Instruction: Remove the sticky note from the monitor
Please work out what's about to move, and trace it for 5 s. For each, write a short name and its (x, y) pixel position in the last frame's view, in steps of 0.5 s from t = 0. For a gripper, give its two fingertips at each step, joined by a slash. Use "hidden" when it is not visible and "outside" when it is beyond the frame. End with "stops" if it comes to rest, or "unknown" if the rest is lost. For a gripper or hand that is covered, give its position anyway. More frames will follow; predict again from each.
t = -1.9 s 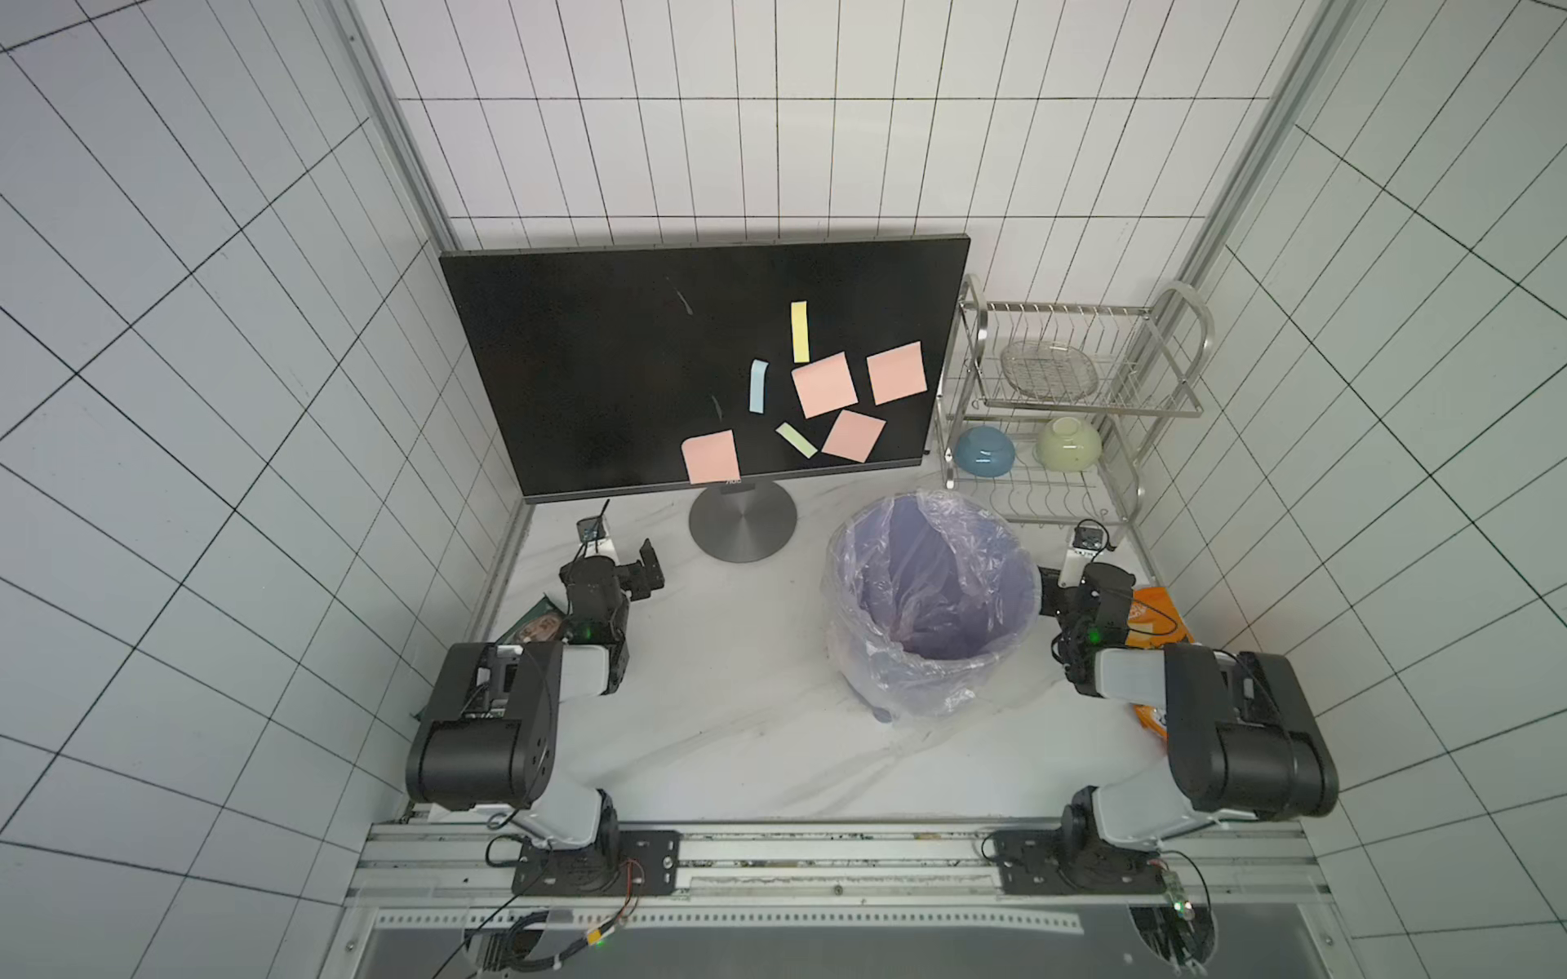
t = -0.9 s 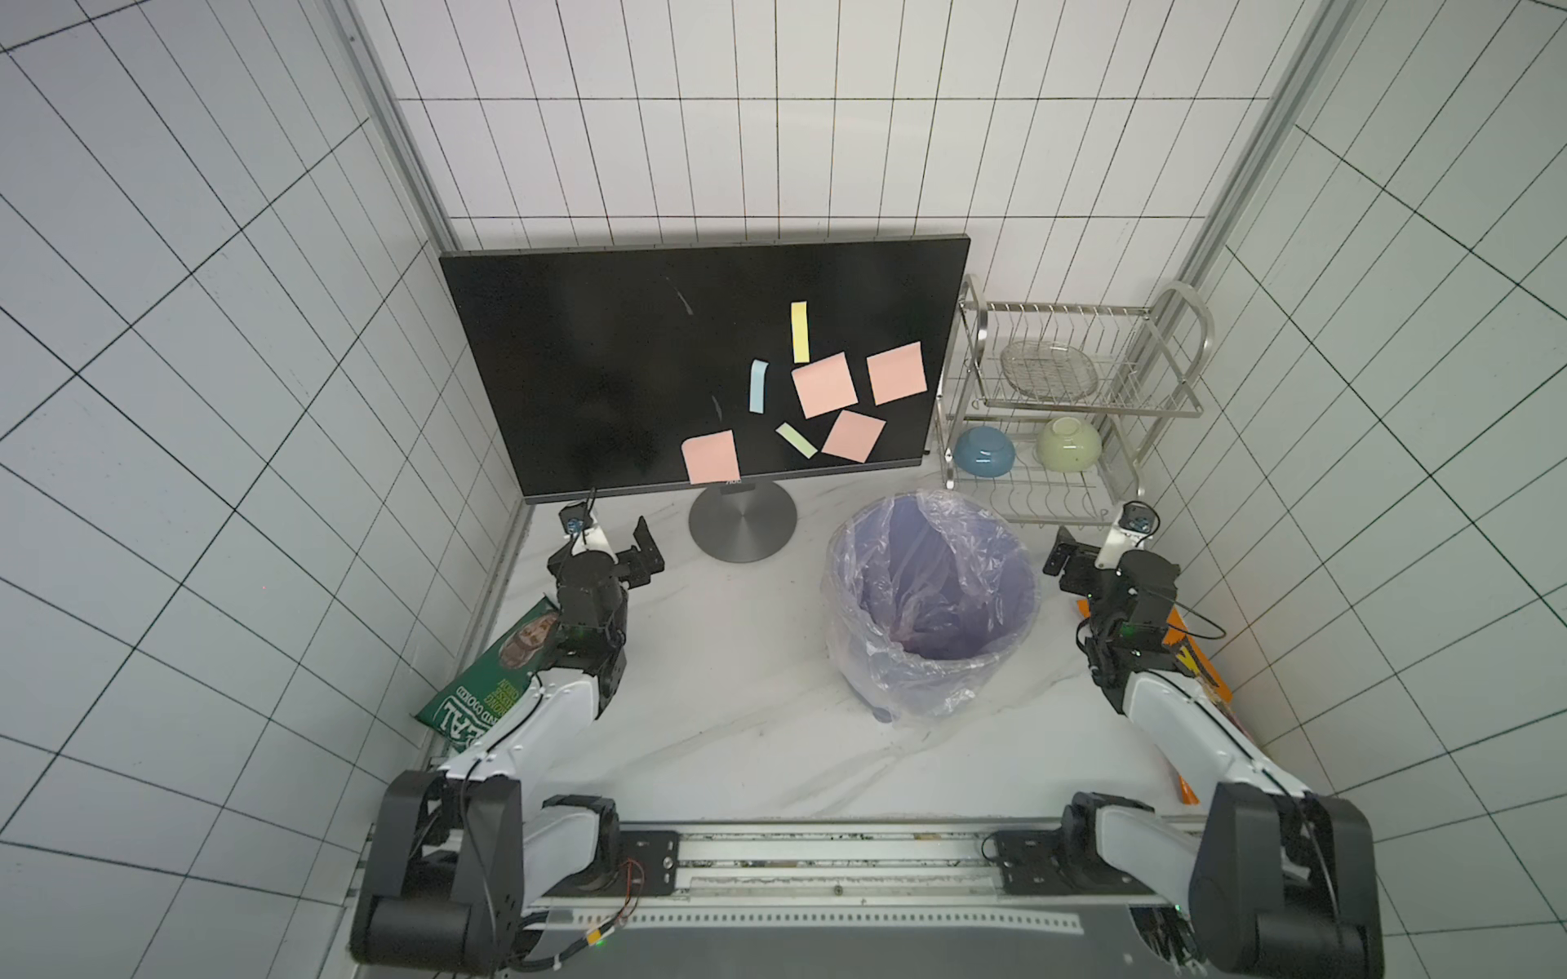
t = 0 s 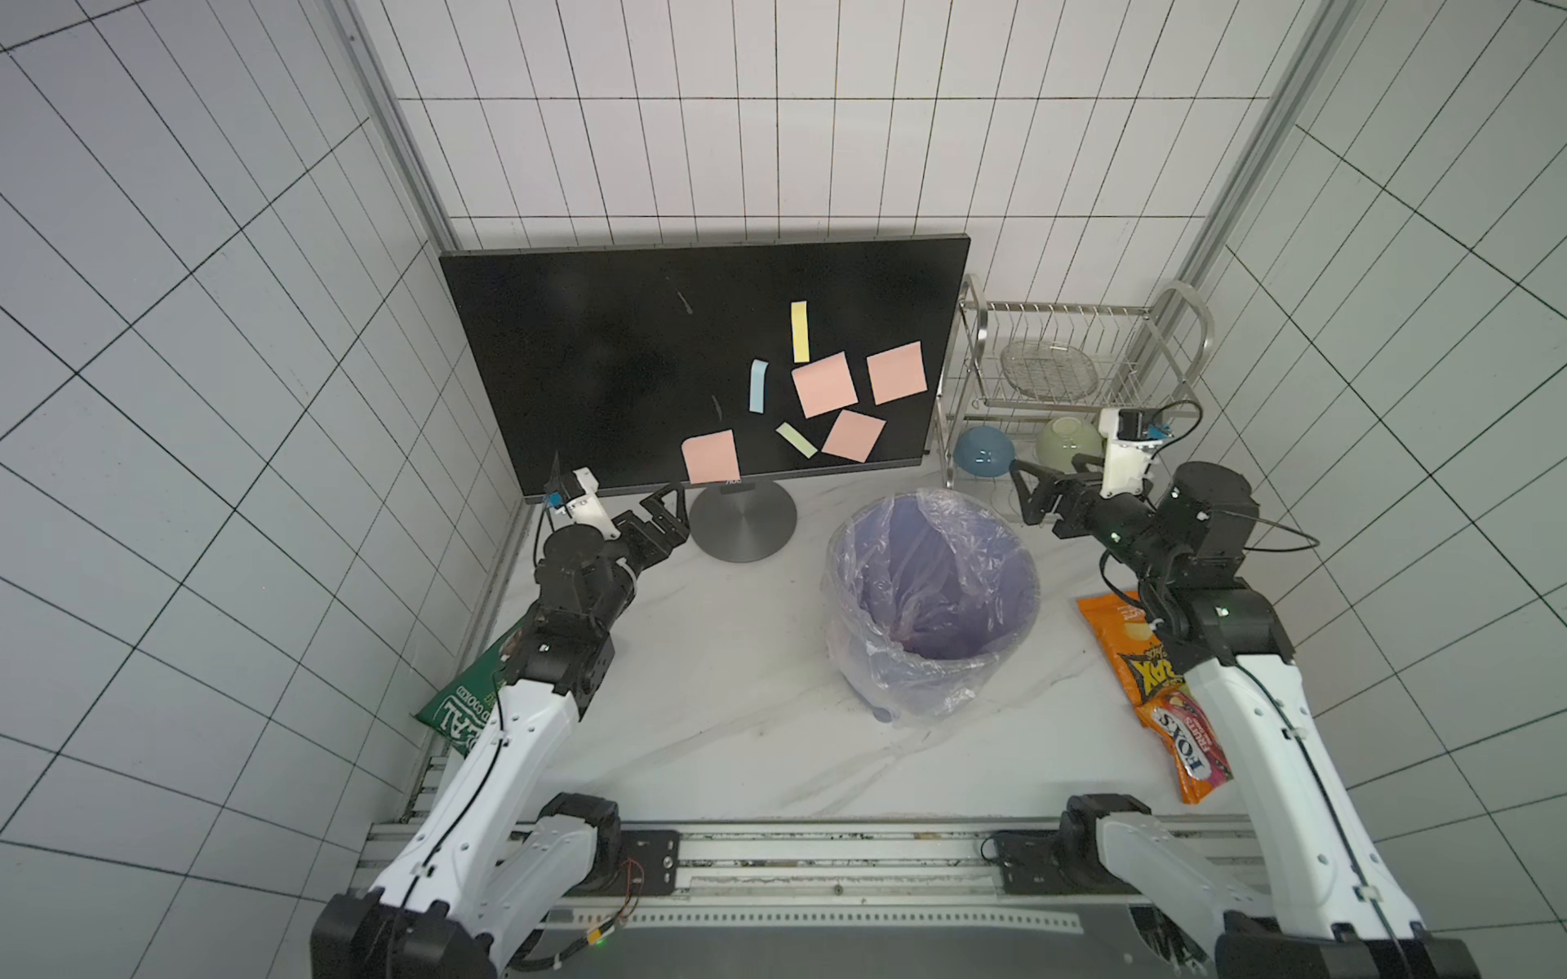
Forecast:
pink sticky note: (710, 458) (710, 458) (710, 458) (710, 458) (710, 458) (710, 458) (710, 458) (710, 456) (704, 457) (708, 463) (804, 489)
robot's left gripper: (634, 513)/(679, 487) (693, 497)/(714, 464) (718, 490)/(725, 455) (733, 490)/(734, 456) (728, 476)/(725, 448) (735, 470)/(729, 443) (729, 467)/(725, 449) (724, 461)/(723, 458) (720, 465)/(720, 464) (722, 476)/(722, 475) (772, 474)/(773, 474)
robot's right gripper: (1012, 464)/(1073, 460) (945, 493)/(996, 482) (933, 496)/(982, 482) (931, 496)/(980, 481) (931, 496)/(980, 480) (931, 495)/(980, 479) (930, 494)/(979, 478) (929, 495)/(977, 479) (928, 496)/(976, 479) (926, 497)/(974, 480) (937, 497)/(990, 481)

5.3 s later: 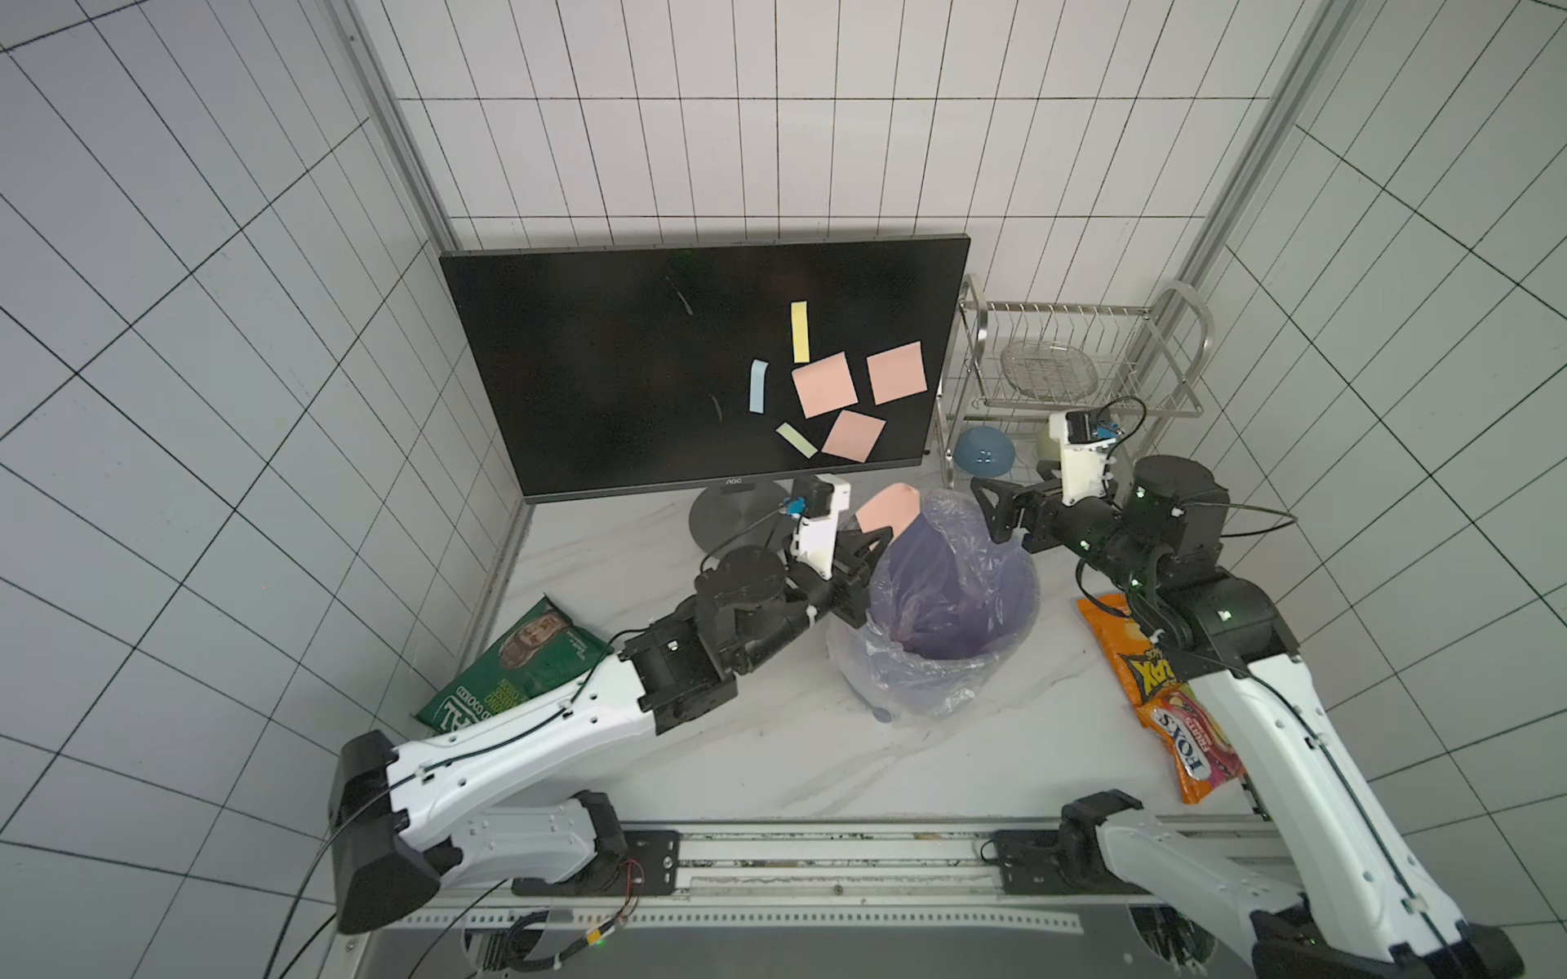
pink sticky note: (889, 512) (925, 595) (925, 641) stops
blue sticky strip: (757, 387) (757, 387) (757, 387) (757, 387) (757, 387) (757, 387) (757, 387) (760, 387) (840, 442) hidden hidden
robot's left gripper: (887, 531)/(888, 532) (914, 555)/(939, 573) (826, 485)/(877, 505) (733, 443)/(768, 434) (751, 433)/(770, 417) (757, 404)/(768, 394) (766, 402)/(767, 401) (771, 404)/(772, 404) (834, 451)/(835, 452) (926, 553)/(928, 555) (911, 534)/(950, 567)
robot's right gripper: (974, 481)/(1038, 467) (996, 477)/(1064, 466) (988, 480)/(1052, 471) (963, 476)/(1016, 470) (957, 480)/(1007, 472) (958, 482)/(1007, 474) (958, 482)/(1007, 474) (957, 482)/(1005, 474) (959, 483)/(1011, 475) (998, 475)/(1059, 470) (998, 479)/(1057, 472)

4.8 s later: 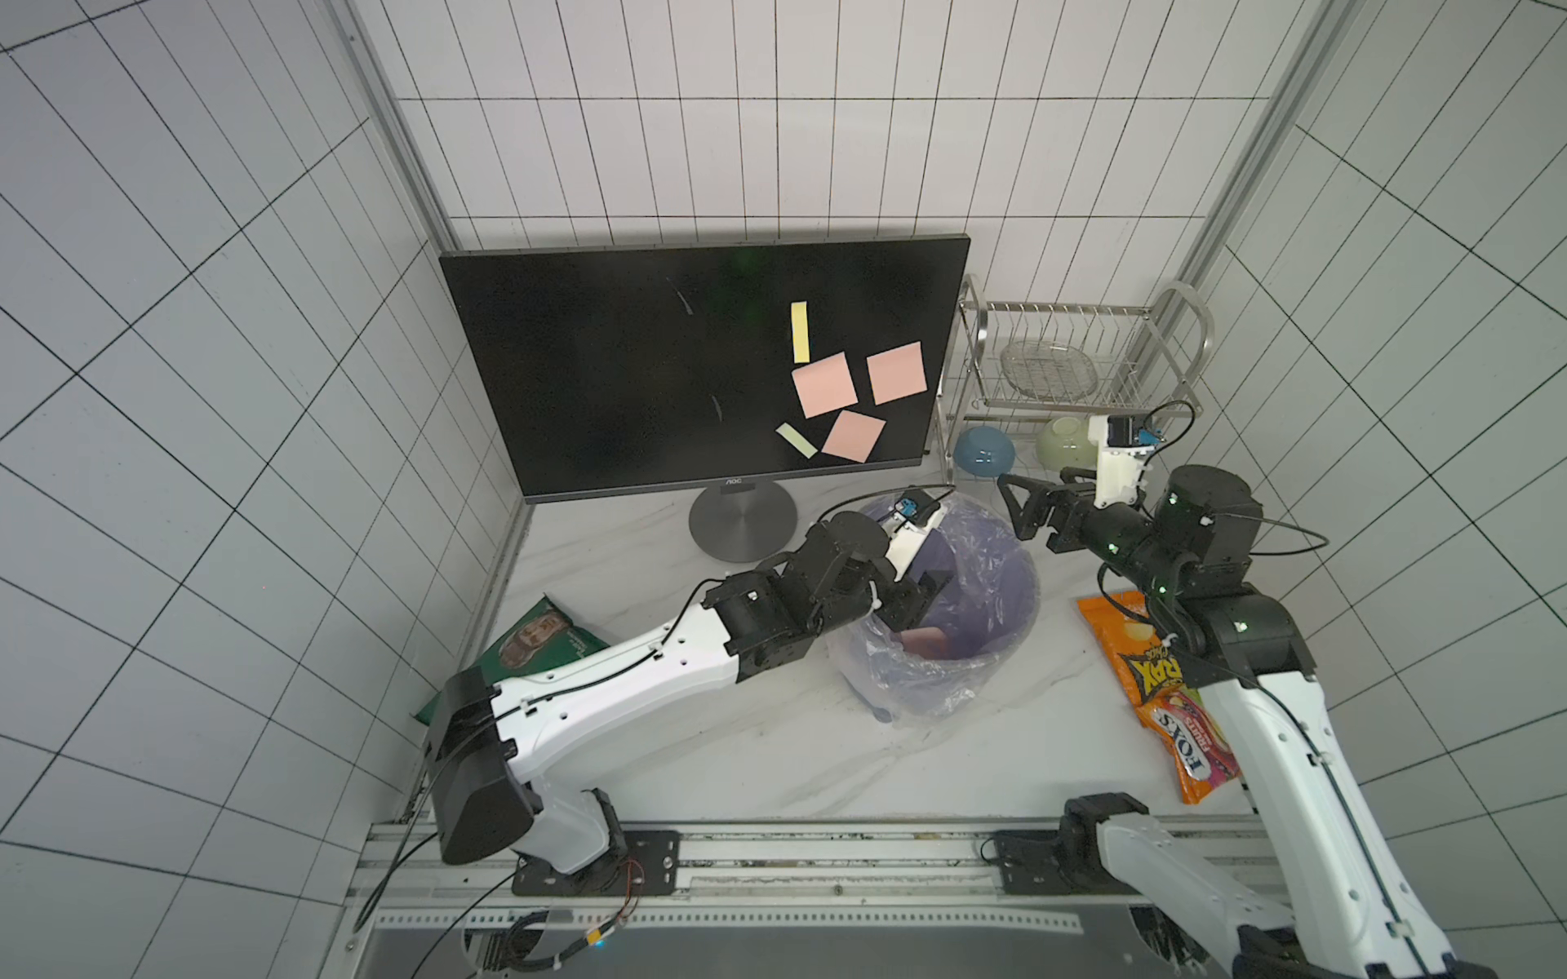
yellow sticky strip: (798, 333) (798, 333) (798, 333) (798, 333) (798, 333) (802, 332) (831, 368) (916, 490) (909, 606) (911, 627) (911, 627)
robot's left gripper: (913, 544)/(949, 576) (847, 472)/(891, 493) (776, 401)/(807, 386) (789, 372)/(807, 350) (813, 350)/(820, 341) (819, 348)/(820, 347) (844, 387)/(845, 387) (914, 514)/(916, 515) (909, 544)/(937, 568) (840, 489)/(900, 526) (762, 468)/(818, 485)
robot's right gripper: (1001, 478)/(1062, 473) (983, 466)/(1033, 458) (943, 454)/(986, 446) (936, 454)/(979, 444) (936, 454)/(979, 444) (935, 454)/(978, 444) (939, 459)/(985, 448) (980, 463)/(1039, 452) (986, 465)/(1046, 455) (957, 443)/(1006, 444) (921, 404)/(956, 425)

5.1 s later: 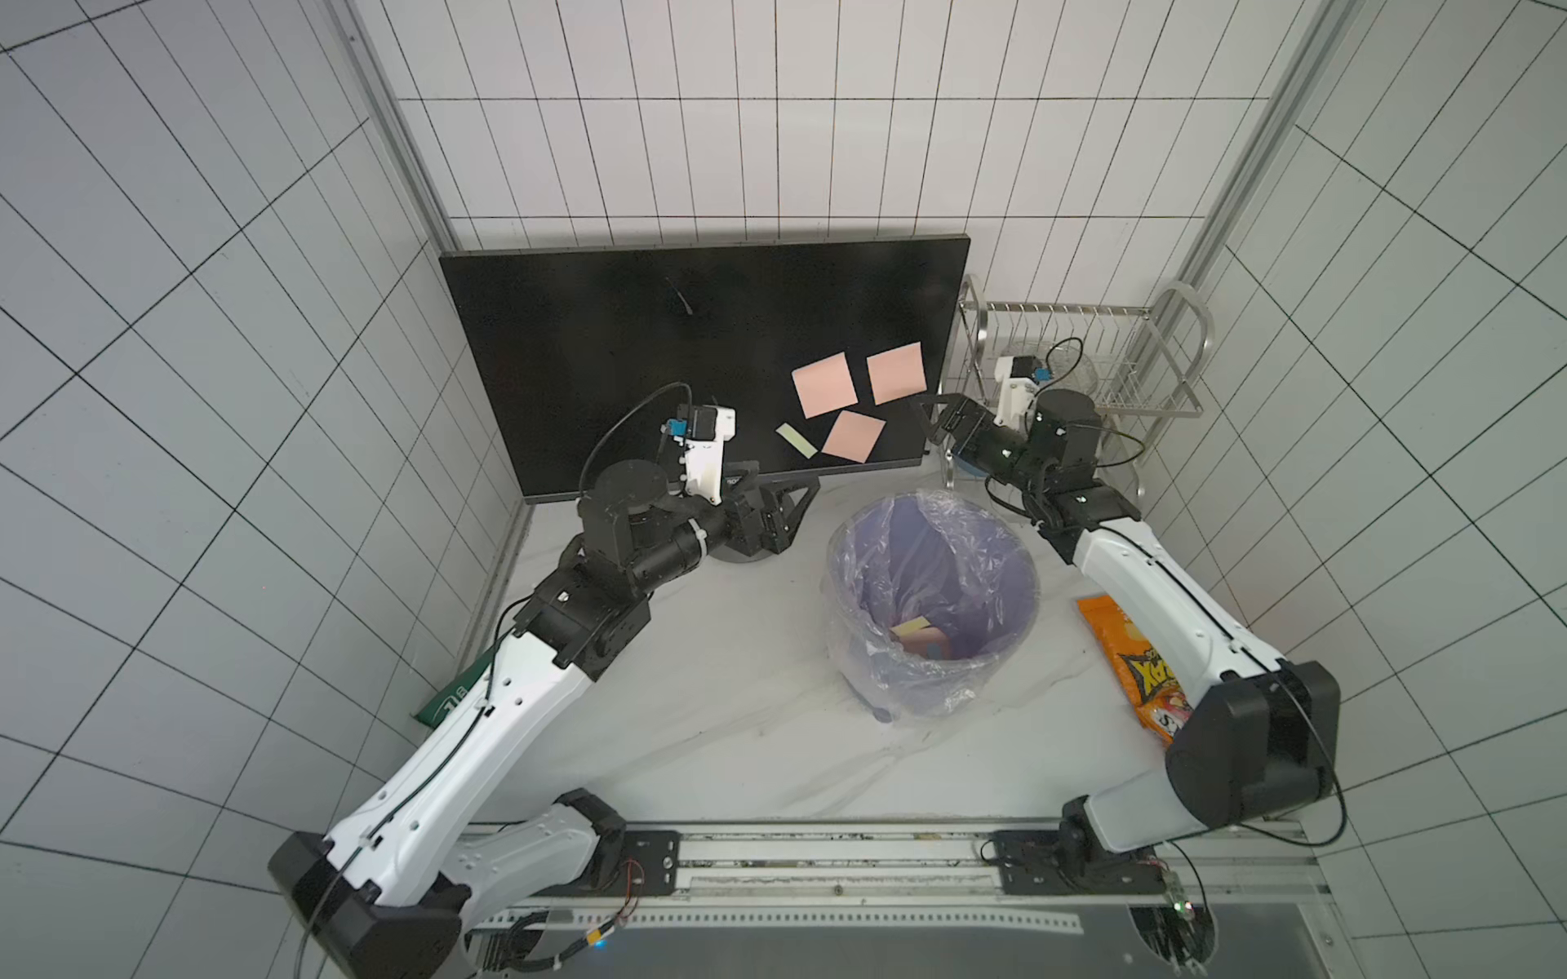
pink sticky note: (896, 372) (896, 372) (896, 370) (896, 370) (896, 370) (899, 370) (901, 372) (938, 406) (921, 541) (895, 623) (902, 631)
robot's left gripper: (759, 466)/(815, 482) (748, 464)/(800, 475) (745, 461)/(795, 471) (744, 461)/(794, 471) (744, 461)/(794, 471) (742, 460)/(792, 470) (743, 458)/(793, 468) stops
robot's right gripper: (914, 401)/(948, 422) (886, 387)/(917, 406) (881, 380)/(903, 398) (882, 374)/(900, 389) (880, 377)/(894, 388) (885, 381)/(890, 385) (891, 391)/(892, 392) (930, 436)/(932, 435) (928, 571)/(930, 570) (947, 587)/(984, 569) (917, 481)/(960, 474)

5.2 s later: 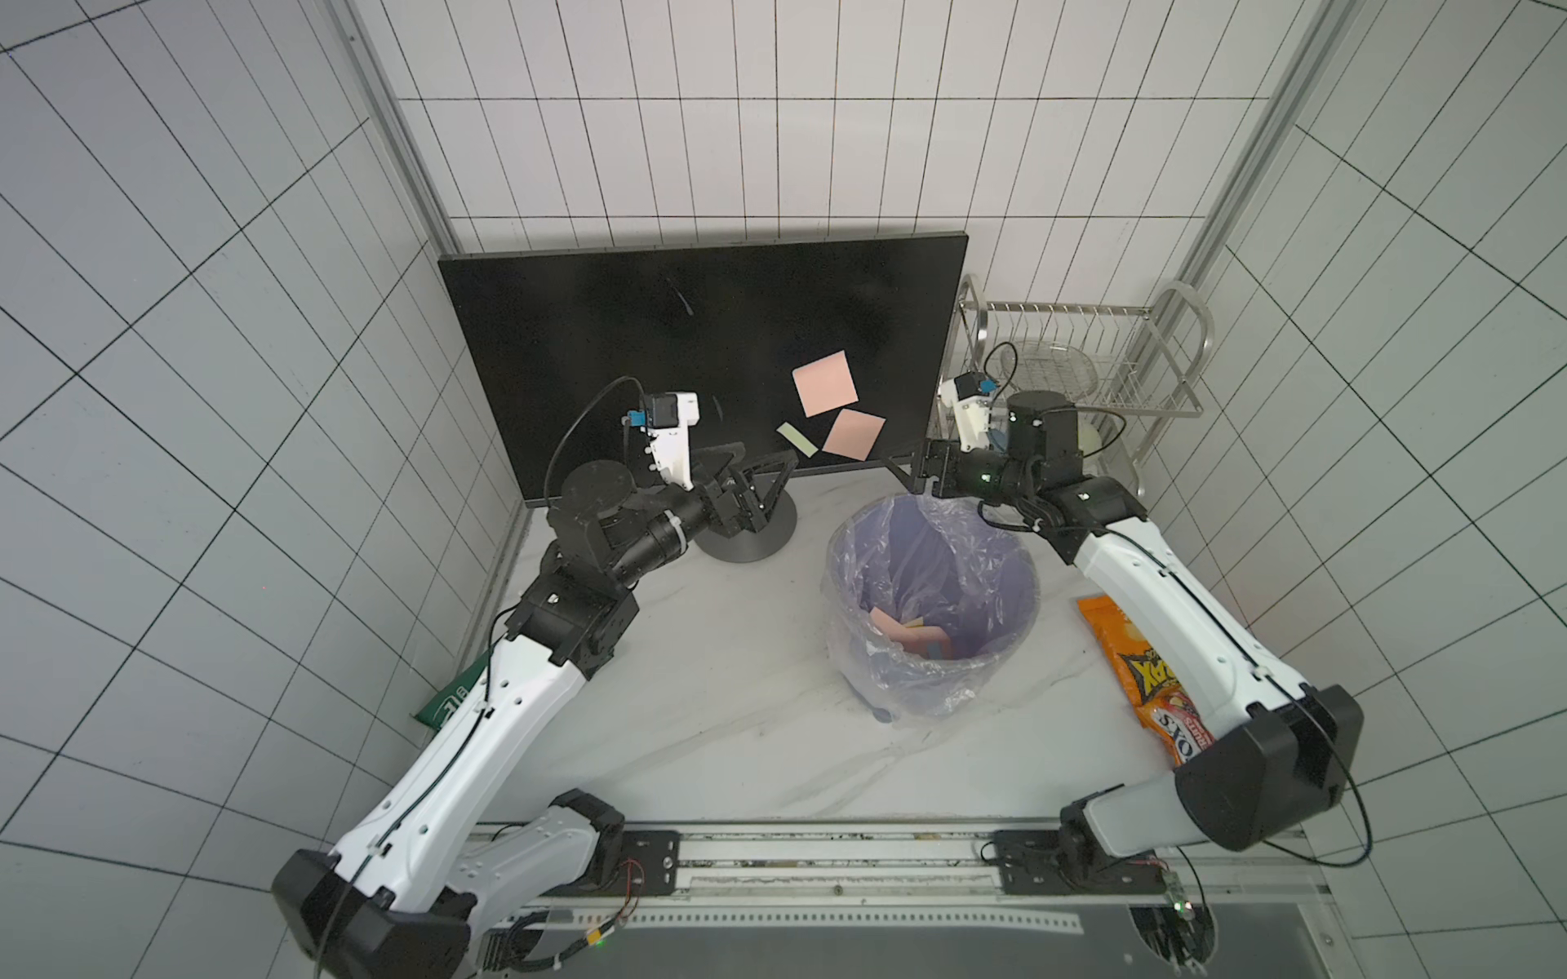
pink sticky note: (825, 384) (825, 384) (825, 384) (827, 387) (830, 394) (883, 442) (937, 551) (919, 609) (908, 634) stops
robot's right gripper: (884, 455)/(919, 455) (852, 400)/(878, 409) (833, 392)/(853, 400) (835, 389)/(844, 392) (843, 398)/(844, 398) (897, 445)/(899, 444) (954, 558)/(956, 557) (939, 541)/(976, 522) (892, 446)/(925, 442) (879, 444)/(909, 443) (878, 435)/(904, 433)

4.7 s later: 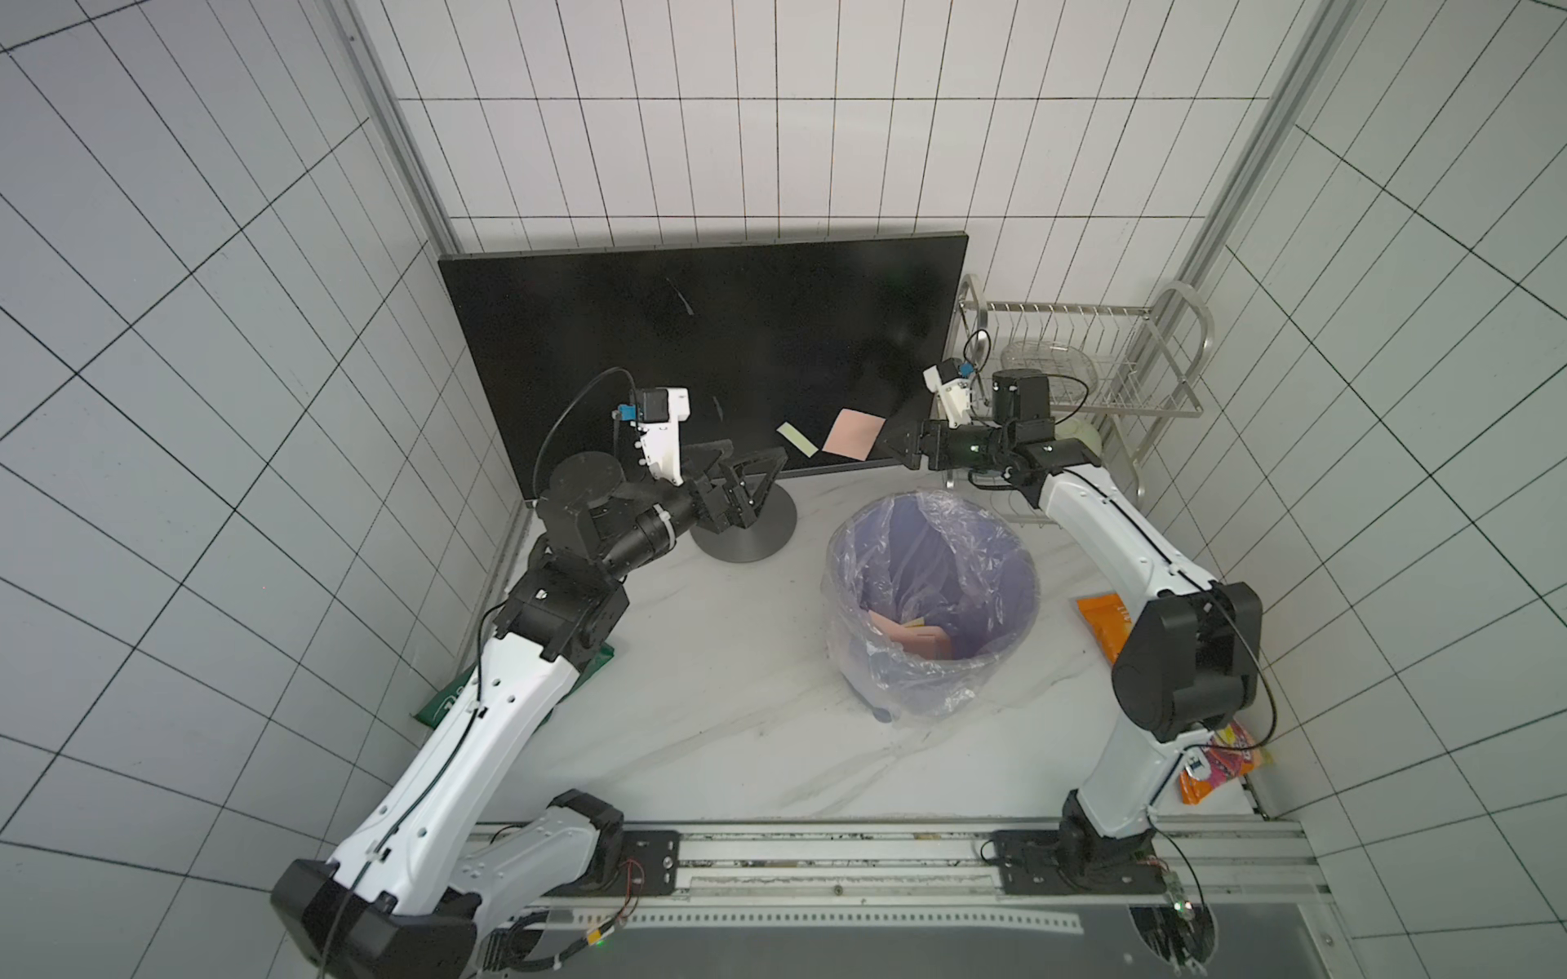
robot's right gripper: (879, 439)/(907, 438) (874, 442)/(898, 441) (868, 441)/(889, 440) (863, 435)/(881, 433) (863, 428)/(877, 426) (864, 441)/(881, 442) (859, 439)/(877, 440) stops

